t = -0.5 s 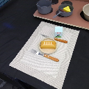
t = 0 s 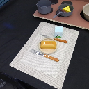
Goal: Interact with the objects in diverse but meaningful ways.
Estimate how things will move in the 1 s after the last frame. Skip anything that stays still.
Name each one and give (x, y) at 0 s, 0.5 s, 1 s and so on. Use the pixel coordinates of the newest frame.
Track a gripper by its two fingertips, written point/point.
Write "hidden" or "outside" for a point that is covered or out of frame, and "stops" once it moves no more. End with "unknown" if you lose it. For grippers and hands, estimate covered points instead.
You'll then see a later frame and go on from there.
gripper: outside outside (54, 3)/(66, 0)

